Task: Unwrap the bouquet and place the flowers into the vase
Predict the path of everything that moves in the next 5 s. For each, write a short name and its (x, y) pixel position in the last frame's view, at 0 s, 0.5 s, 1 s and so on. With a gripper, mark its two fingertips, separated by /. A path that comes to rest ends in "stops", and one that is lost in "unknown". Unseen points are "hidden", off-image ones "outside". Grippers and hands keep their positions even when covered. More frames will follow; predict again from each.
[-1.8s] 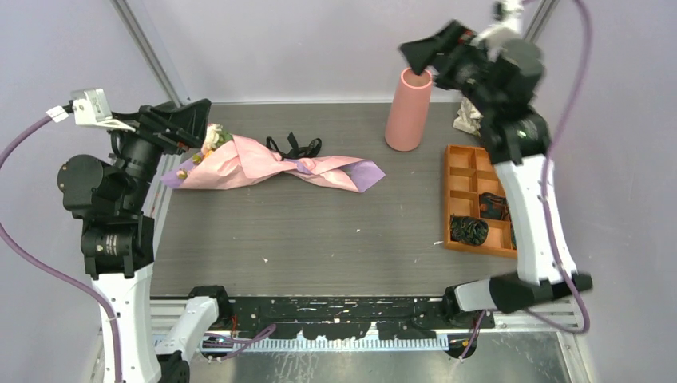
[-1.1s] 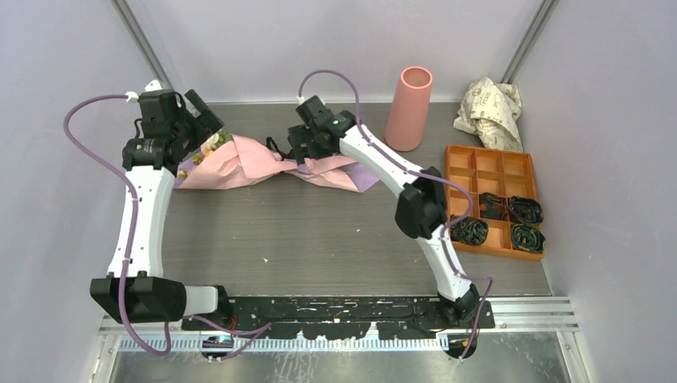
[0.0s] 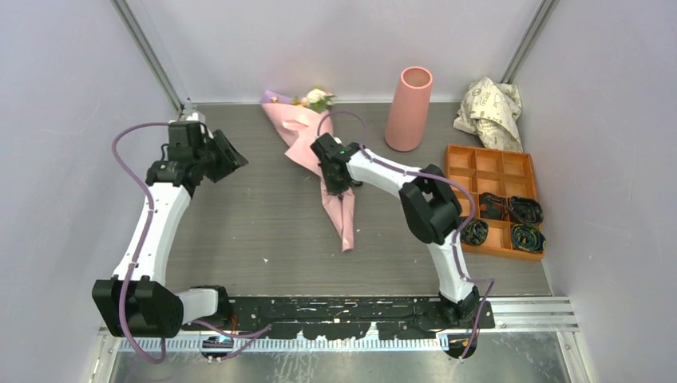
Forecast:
pink-wrapped flower bouquet: (317, 159) (330, 199) (330, 199) (330, 199) (328, 199) (318, 200) stops
black ribbon: (347, 182) (347, 217) (351, 215) (351, 215) (348, 216) (333, 221) (323, 224) (323, 223) (323, 222) stops
robot's left gripper: (236, 168)/(247, 161) (258, 183)/(270, 177) (298, 162)/(306, 159) (309, 176)/(315, 175) (301, 195)/(304, 195) (282, 169)/(288, 168) (266, 168)/(275, 166) (281, 171)/(289, 170) (300, 170)/(307, 168) (306, 176)/(312, 174) (311, 178)/(316, 177)
robot's right gripper: (335, 194)/(335, 194) (327, 230)/(349, 221) (349, 193)/(369, 190) (347, 198)/(364, 197) (346, 199)/(362, 199) (341, 214)/(355, 213) (299, 228)/(315, 223) (325, 219)/(340, 215) (328, 222)/(339, 218) (335, 213)/(335, 213) (341, 202)/(341, 202)

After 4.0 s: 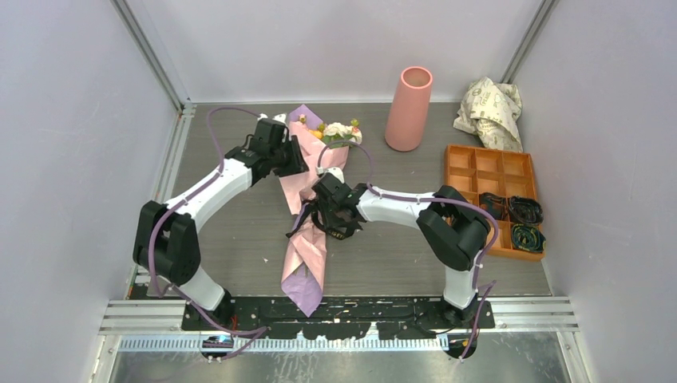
black ribbon: (323, 222) (324, 220) (325, 218) (326, 216) (326, 216) (326, 216) (330, 213) (337, 206) (349, 208) (358, 212) (358, 212)
robot's left gripper: (301, 170)/(308, 168) (307, 177)/(313, 175) (312, 178)/(317, 177) (313, 178)/(318, 176) (313, 178)/(317, 176) (312, 178)/(317, 177) (312, 176)/(317, 175) (314, 173)/(317, 172) (296, 164)/(305, 162) (307, 177)/(316, 177) (321, 214)/(327, 214)
robot's right gripper: (329, 221)/(339, 218) (335, 213)/(335, 213) (342, 201)/(342, 201) (335, 205)/(348, 201) (330, 209)/(343, 203) (330, 205)/(330, 205) (345, 188)/(345, 188) (391, 166)/(391, 166) (403, 162)/(422, 163) (402, 157)/(420, 158) (403, 164)/(423, 165)

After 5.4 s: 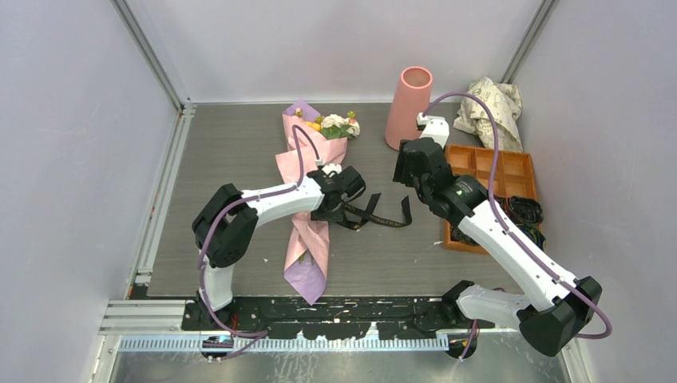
pink-wrapped flower bouquet: (314, 195) (314, 195) (314, 195) (314, 194) (318, 193) (320, 200) (309, 206) (305, 206) stops
black ribbon: (358, 212) (358, 212) (359, 210) (360, 209) (364, 208) (363, 210) (354, 216) (353, 217) (344, 219) (291, 199) (281, 212)
robot's left gripper: (319, 218)/(330, 218) (321, 211)/(333, 210) (321, 206)/(331, 205) (319, 208)/(339, 205) (331, 204)/(332, 204) (330, 203)/(330, 203) (319, 214)/(319, 214) (322, 217)/(323, 217) (304, 208)/(305, 208) (209, 175)/(209, 175) (186, 196)/(200, 190)
robot's right gripper: (400, 165)/(420, 167) (397, 166)/(416, 167) (394, 167)/(412, 168) (388, 172)/(406, 173) (384, 173)/(401, 174) (370, 180)/(386, 181) (336, 167)/(349, 168) (317, 177)/(329, 179) (313, 175)/(324, 176) (312, 174)/(324, 175) (318, 180)/(332, 180)

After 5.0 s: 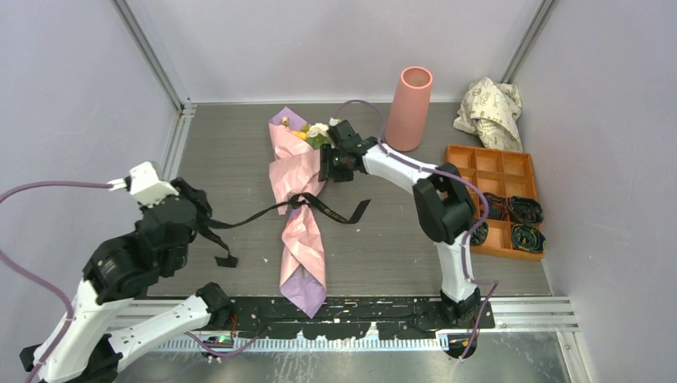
robot's left gripper: (189, 197)/(204, 190) (275, 185)/(281, 184) (303, 212)/(304, 212) (298, 225)/(298, 225) (294, 221)/(294, 221) (296, 218)/(297, 218) (296, 218)/(296, 218) (296, 218)/(296, 218) (297, 218)/(297, 218) (300, 217)/(300, 217) (304, 215)/(305, 215)
robot's right gripper: (319, 180)/(333, 181) (317, 196)/(330, 197) (305, 201)/(317, 204) (303, 197)/(313, 200) (308, 178)/(321, 181) (315, 197)/(324, 199) (306, 187)/(315, 190) (306, 196)/(314, 199) (308, 200)/(308, 200) (312, 199)/(312, 199) (319, 198)/(320, 198)

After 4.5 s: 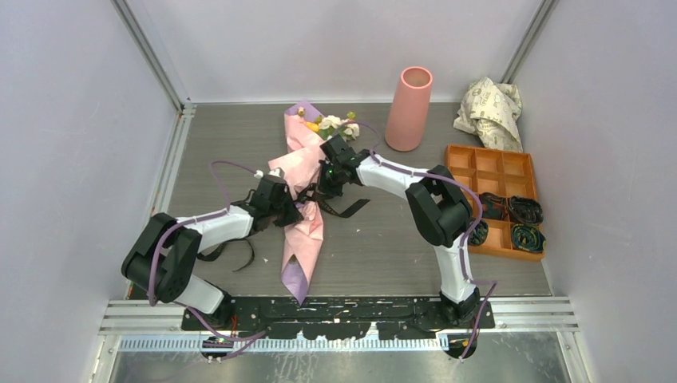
black ribbon: (282, 215) (290, 212) (298, 208) (298, 208) (291, 211) (289, 211) (289, 211) (289, 211) (293, 214) stops
robot's left gripper: (300, 217)/(300, 217) (304, 215)/(305, 214) (303, 214)/(303, 214) (294, 214)/(294, 214) (267, 190)/(267, 190) (258, 194)/(259, 194) (259, 195)/(260, 194) (285, 191)/(287, 191) (311, 189)/(312, 189) (310, 201)/(310, 201) (308, 207)/(308, 207)
robot's right gripper: (313, 199)/(313, 199) (320, 197)/(320, 197) (333, 183)/(334, 183) (331, 190)/(342, 191) (309, 204)/(319, 202) (310, 204)/(320, 202) (309, 205)/(312, 204) (316, 202)/(316, 202) (320, 206)/(321, 206) (316, 205)/(322, 203) (313, 213)/(320, 212)

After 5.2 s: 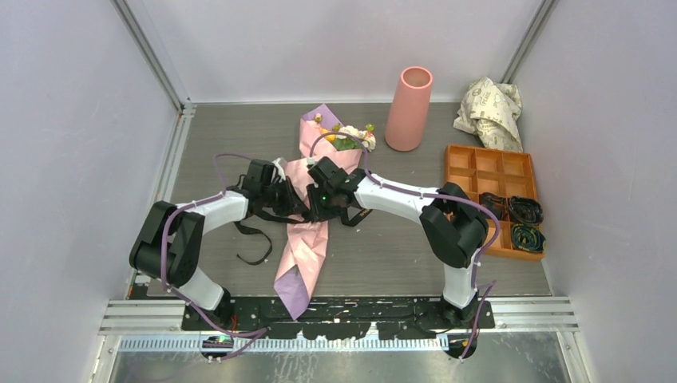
pink-wrapped flower bouquet: (312, 203) (312, 203) (312, 203) (312, 203) (312, 203) (312, 203) (312, 202) (312, 202) (315, 200) (356, 193) (359, 193)
black ribbon: (293, 219) (293, 219) (293, 219) (293, 219) (293, 219) (293, 219) (293, 219) (293, 218) (294, 215) (309, 216) (310, 216)
robot's left gripper: (307, 210)/(308, 210) (307, 211)/(307, 211) (307, 211)/(307, 211) (307, 211)/(307, 211) (307, 210)/(307, 210) (307, 210)/(307, 210) (307, 210)/(307, 209) (307, 209)/(307, 209) (307, 209)/(308, 209) (307, 213)/(307, 213) (315, 185)/(315, 184)
robot's right gripper: (313, 220)/(321, 219) (315, 218)/(323, 217) (317, 216)/(321, 215) (312, 222)/(324, 219) (316, 220)/(322, 218) (316, 218)/(324, 215) (311, 224)/(322, 219) (317, 211)/(318, 211) (331, 194)/(332, 194) (369, 182)/(376, 181) (362, 186)/(375, 185)

